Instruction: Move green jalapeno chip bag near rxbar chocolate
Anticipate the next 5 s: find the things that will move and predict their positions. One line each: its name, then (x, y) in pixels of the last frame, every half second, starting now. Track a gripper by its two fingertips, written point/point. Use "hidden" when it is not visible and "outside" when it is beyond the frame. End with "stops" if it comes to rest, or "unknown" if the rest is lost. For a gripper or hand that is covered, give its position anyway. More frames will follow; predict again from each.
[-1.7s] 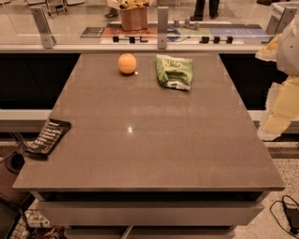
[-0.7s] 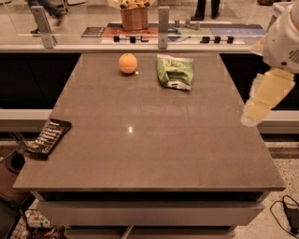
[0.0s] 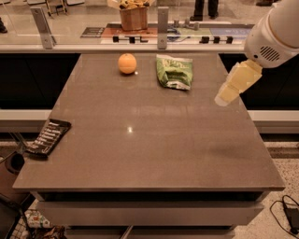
robot gripper with yellow fingers: (220, 102)/(228, 83) (206, 91)/(217, 75) (193, 79)/(205, 67) (188, 80)/(200, 68) (183, 81)/(195, 69) (179, 80)/(190, 68) (174, 79)/(185, 67) (171, 82)/(183, 68) (168, 87)/(180, 70) (167, 89)/(178, 72) (169, 87)/(178, 72)

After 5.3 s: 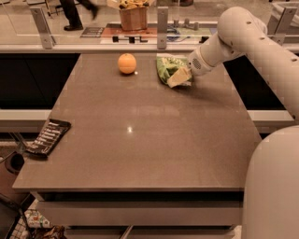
green jalapeno chip bag: (174, 70) (175, 67) (175, 67) (175, 67) (173, 66) (172, 65) (172, 63) (171, 63) (169, 65) (163, 72) (154, 79)
robot gripper with yellow fingers: (170, 85)/(178, 73) (177, 81)/(179, 76) (177, 81)/(179, 76) (177, 80)/(179, 75) (177, 78)/(179, 73) (176, 77)/(178, 72) (177, 76)/(178, 70) (175, 75)/(177, 70) (175, 77)/(176, 72) (171, 84)/(172, 78) (164, 91)/(166, 85)

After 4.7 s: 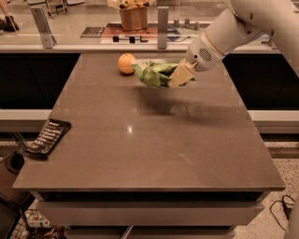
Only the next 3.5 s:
green jalapeno chip bag: (161, 74) (151, 81) (141, 90) (132, 98) (122, 105) (111, 112) (107, 114) (107, 114)
robot gripper with yellow fingers: (170, 86)/(171, 80) (162, 94)/(163, 88) (154, 103)/(156, 97) (146, 113)/(148, 106) (138, 120)/(140, 113) (129, 127)/(131, 120) (126, 129)/(127, 121) (126, 129)/(127, 121)

